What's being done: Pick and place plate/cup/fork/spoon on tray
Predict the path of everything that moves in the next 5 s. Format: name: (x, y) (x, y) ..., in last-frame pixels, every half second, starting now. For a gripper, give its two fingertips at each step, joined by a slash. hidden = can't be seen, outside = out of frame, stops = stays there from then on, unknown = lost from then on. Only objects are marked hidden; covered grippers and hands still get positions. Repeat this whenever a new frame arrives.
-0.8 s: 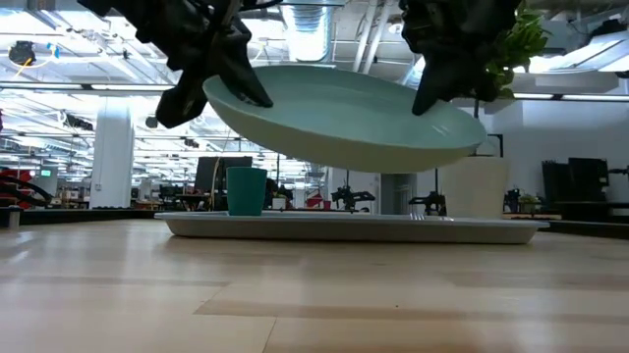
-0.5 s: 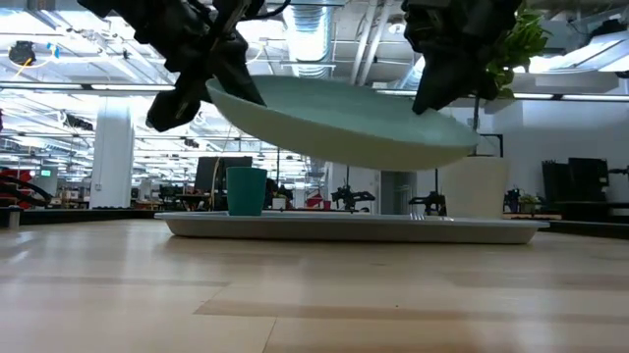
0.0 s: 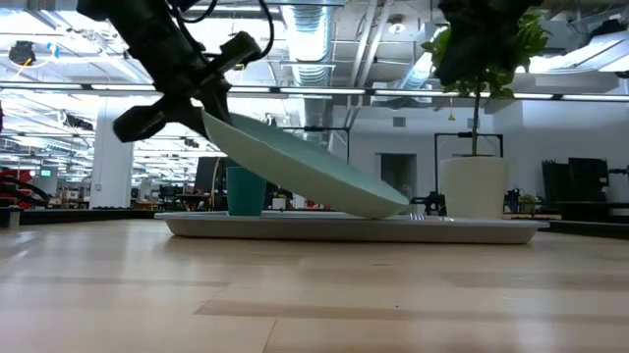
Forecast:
pale green plate: (304, 165) (289, 173) (275, 181) (265, 188) (273, 193) (281, 198) (282, 201) (281, 205) (278, 212) stops
robot's left gripper: (234, 151)/(236, 149) (198, 134)/(199, 133) (189, 175)/(191, 174) (202, 189)/(203, 188) (214, 203)/(217, 201) (215, 203)/(228, 191) (211, 207)/(234, 186) (196, 200)/(220, 181) (181, 188)/(204, 171) (206, 22)/outside (176, 37)/(173, 7)
robot's right gripper: (436, 78)/(443, 85) (449, 83)/(455, 89) (446, 91)/(452, 95) (447, 91)/(453, 96) (449, 93)/(455, 97) (449, 93)/(455, 97) (449, 93)/(455, 97) (448, 92)/(454, 96) (442, 88)/(448, 93) outside outside

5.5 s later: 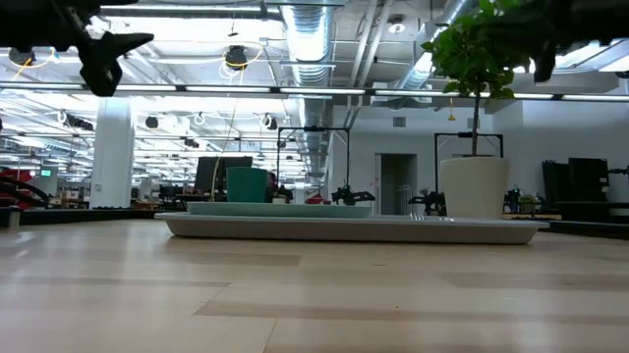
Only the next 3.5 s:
robot's left gripper: (151, 35)/(137, 2) (153, 78)/(139, 47) stops
robot's right gripper: (484, 22)/(483, 34) (483, 94)/(482, 104) (481, 101)/(481, 110) stops

